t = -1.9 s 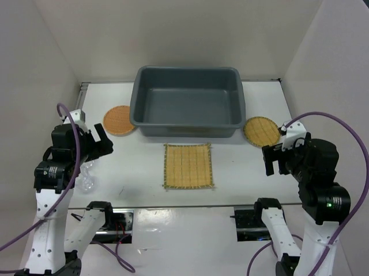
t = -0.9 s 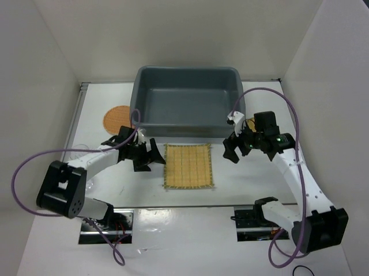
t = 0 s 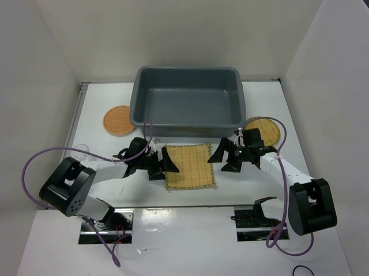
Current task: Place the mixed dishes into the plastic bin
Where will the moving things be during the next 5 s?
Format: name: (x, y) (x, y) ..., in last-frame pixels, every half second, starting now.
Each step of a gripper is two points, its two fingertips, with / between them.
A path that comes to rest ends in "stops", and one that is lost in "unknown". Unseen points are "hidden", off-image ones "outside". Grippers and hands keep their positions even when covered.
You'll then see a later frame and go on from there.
square bamboo tray: (190, 167) (189, 165) (188, 161) (185, 153) (169, 165) (159, 175) (157, 177) (157, 177) (156, 177) (167, 174) (189, 168)
robot's left gripper: (167, 177)/(178, 171) (168, 179)/(179, 172) (179, 186)/(187, 179) (179, 189)/(185, 185) (150, 175)/(150, 175) (151, 180)/(151, 180) (155, 169)/(156, 169) (135, 167)/(151, 162) (135, 174)/(152, 167) (146, 175)/(161, 167) (177, 175)/(192, 167)
robot's right gripper: (208, 161)/(221, 169) (200, 164)/(212, 174) (203, 170)/(206, 171) (204, 165)/(207, 166) (207, 157)/(207, 157) (209, 154)/(209, 154) (211, 156)/(213, 156) (205, 156)/(215, 160) (205, 155)/(215, 161) (209, 152)/(219, 158) (211, 151)/(222, 158)

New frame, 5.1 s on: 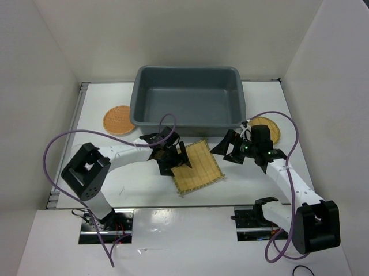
square bamboo tray: (193, 167) (193, 167) (193, 167) (193, 158) (192, 150) (189, 136) (190, 93) (202, 72) (210, 91) (206, 95) (204, 98)
gray plastic bin: (188, 101) (188, 101) (188, 101) (189, 97) (189, 95) (189, 95) (189, 95) (189, 95) (190, 95) (197, 95) (197, 95)
robot's left gripper: (174, 174)/(191, 167) (165, 184)/(180, 173) (174, 184)/(187, 174) (186, 184)/(198, 174) (185, 186)/(199, 178) (156, 167)/(158, 162) (146, 176)/(152, 168) (146, 160)/(158, 152) (142, 157)/(155, 148) (144, 153)/(159, 145) (140, 152)/(155, 143)
robot's right gripper: (212, 151)/(223, 157) (213, 154)/(225, 162) (212, 163)/(224, 174) (207, 168)/(210, 172) (210, 165)/(211, 166) (213, 151)/(213, 150) (207, 105)/(208, 106) (215, 83)/(216, 83) (222, 100)/(223, 101) (216, 93)/(228, 102) (236, 77)/(248, 86)

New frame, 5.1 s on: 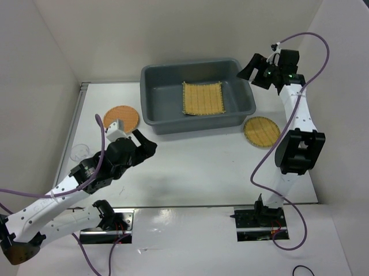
round yellow bamboo plate: (262, 132) (264, 131) (269, 130) (271, 129) (271, 129) (271, 129) (268, 129) (254, 133) (248, 142) (253, 142) (265, 108)
robot's left gripper: (140, 152)/(155, 144) (139, 157)/(154, 150) (143, 159)/(157, 152) (140, 164)/(153, 155) (142, 165)/(156, 156) (139, 167)/(152, 158) (139, 169)/(152, 159) (140, 169)/(154, 160) stops
robot's right gripper: (239, 76)/(252, 82) (261, 118)/(277, 122) (267, 127)/(283, 130) (269, 127)/(284, 130) (273, 123)/(288, 126) (279, 128)/(295, 130) (272, 129)/(285, 133) (262, 130)/(264, 133) (257, 142)/(257, 143) (262, 147)/(262, 147) (286, 109)/(287, 109)

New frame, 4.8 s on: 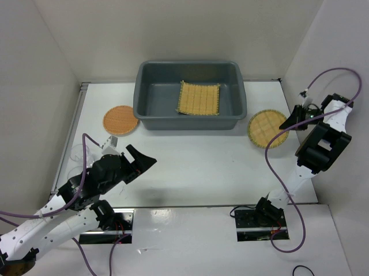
round yellow bamboo plate: (268, 129) (261, 78) (213, 86) (192, 86) (199, 87) (203, 95) stops
robot's left gripper: (142, 169)/(155, 160) (142, 167)/(154, 158) (140, 167)/(153, 157) (138, 167)/(150, 157) (136, 167)/(148, 156) (130, 164)/(141, 152) (109, 124)/(122, 107) (104, 132)/(111, 117) (106, 126)/(112, 114) (103, 125)/(110, 113) (94, 110)/(101, 98)
robot's right gripper: (280, 128)/(280, 128) (273, 76)/(274, 76) (214, 79)/(215, 79) (201, 86)/(202, 86) (208, 87)/(208, 87) (210, 94)/(223, 93) (219, 81)/(235, 79) (220, 66)/(239, 60) (223, 69)/(242, 64) (225, 71)/(244, 66) (225, 72)/(244, 67)

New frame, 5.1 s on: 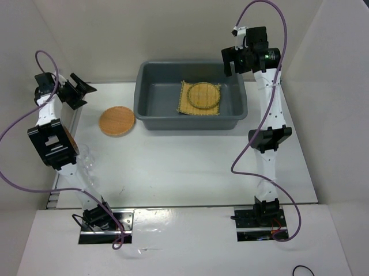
round orange woven plate: (116, 121) (117, 121) (120, 121) (124, 120) (125, 116) (109, 53) (171, 49) (196, 69) (205, 79) (202, 83) (201, 90)
robot's left gripper: (87, 102)/(96, 90) (96, 122)/(103, 110) (109, 122)/(112, 111) (118, 125)/(119, 118) (119, 121)/(119, 121) (88, 76)/(88, 76) (162, 55)/(162, 55) (190, 78)/(190, 78) (197, 89)/(197, 89) (196, 87)/(196, 87) (194, 96)/(195, 94)
robot's right gripper: (225, 72)/(244, 67) (224, 74)/(243, 69) (229, 77)/(248, 71) (237, 77)/(257, 71) (237, 76)/(257, 71) (239, 73)/(259, 68) (242, 66)/(264, 61) (245, 62)/(268, 58) (246, 63)/(269, 58) (246, 63)/(269, 58) (243, 64)/(266, 59)

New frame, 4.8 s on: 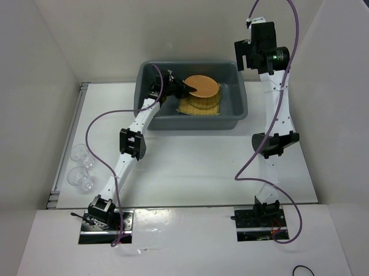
round orange woven plate: (201, 86) (200, 94) (200, 92) (198, 97) stops
clear cup: (82, 156) (82, 156) (82, 156) (82, 156) (82, 156) (82, 156) (82, 156) (82, 156) (92, 139) (123, 101) (152, 68)
robot's left gripper: (195, 91)/(196, 90) (192, 102)/(197, 91) (195, 99)/(200, 86) (191, 86)/(198, 75) (178, 95)/(194, 88) (82, 113)/(100, 99) (83, 152)/(102, 140) (88, 154)/(102, 146) (95, 137)/(95, 137) (124, 77)/(124, 77) (165, 80)/(165, 80)
robot's right gripper: (244, 64)/(266, 60) (242, 64)/(265, 59) (241, 64)/(264, 59) (238, 63)/(260, 59) (236, 64)/(252, 61) (224, 69)/(244, 64) (225, 70)/(247, 64) (227, 72)/(250, 66) stops

